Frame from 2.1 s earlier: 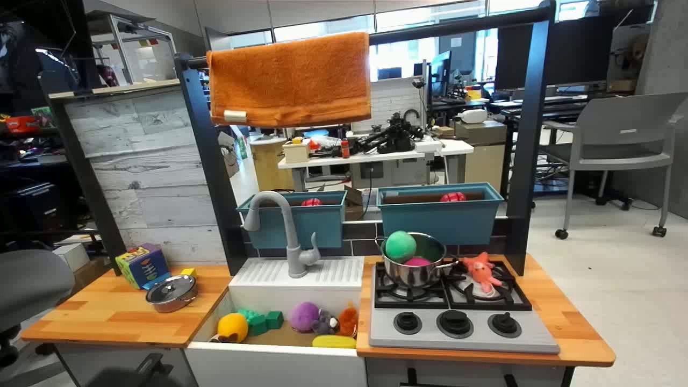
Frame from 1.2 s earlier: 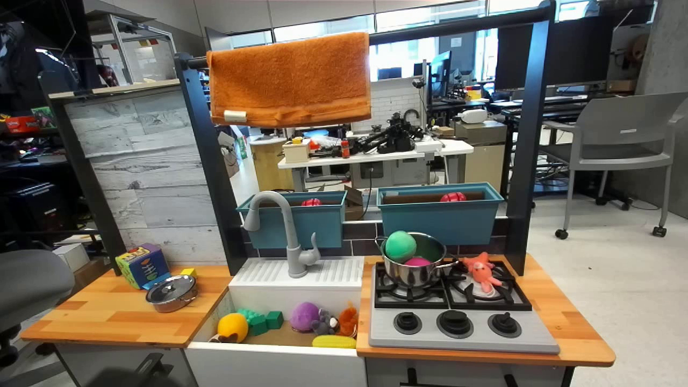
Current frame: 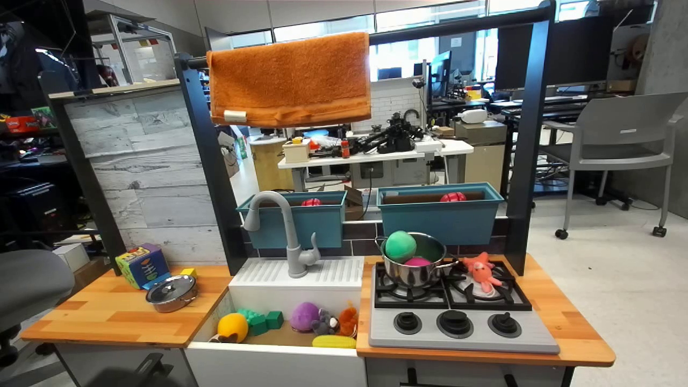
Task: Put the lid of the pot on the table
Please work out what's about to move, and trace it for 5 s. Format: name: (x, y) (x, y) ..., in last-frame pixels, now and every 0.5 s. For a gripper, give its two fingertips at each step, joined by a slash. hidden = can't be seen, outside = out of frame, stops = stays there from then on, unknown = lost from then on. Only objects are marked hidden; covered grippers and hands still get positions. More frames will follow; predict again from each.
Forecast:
gripper: outside outside outside (1, 117)/outside (79, 147)/(34, 143) (121, 178)/(81, 172) (147, 206)/(115, 197) (169, 224)/(143, 214) (192, 243)/(170, 233) (189, 273)/(166, 264) (191, 287)/(163, 281)

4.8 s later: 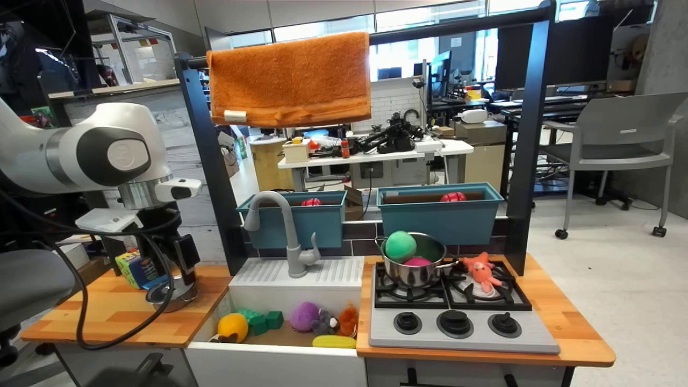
gripper: (190, 283)/(165, 275) (196, 288)/(167, 284) (211, 294)/(176, 295) (207, 298)/(172, 300) (200, 296)/(164, 299) (192, 277)/(155, 283) (193, 271)/(156, 279) (188, 285)/(149, 293) (183, 285)/(162, 290) (179, 284)/(171, 286) (178, 284)/(169, 286)

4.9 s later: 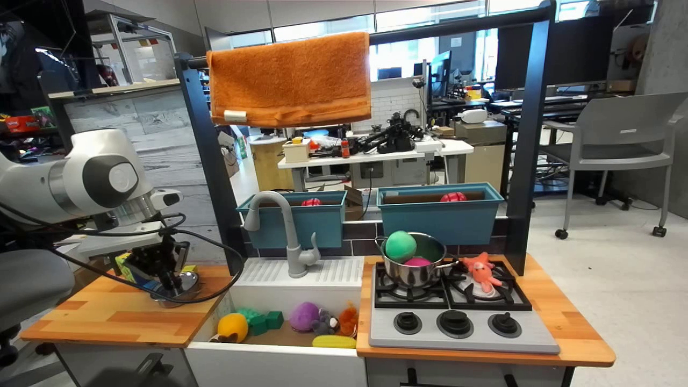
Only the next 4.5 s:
small steel pot lid: (174, 285) (162, 289) (158, 282) (179, 276) (201, 270) (207, 277) (208, 285) (207, 291) stops
small steel pot: (175, 290) (161, 298) (151, 304) (151, 304) (151, 303) (152, 303) stops
gripper: (178, 284)/(170, 286) (162, 292)/(153, 295) (161, 275)/(152, 277) (193, 256)/(185, 258) (210, 264)/(202, 266) (211, 276)/(203, 278) (209, 284)/(202, 285) (210, 288)/(203, 290) (209, 290)/(202, 292) (217, 287)/(192, 292)

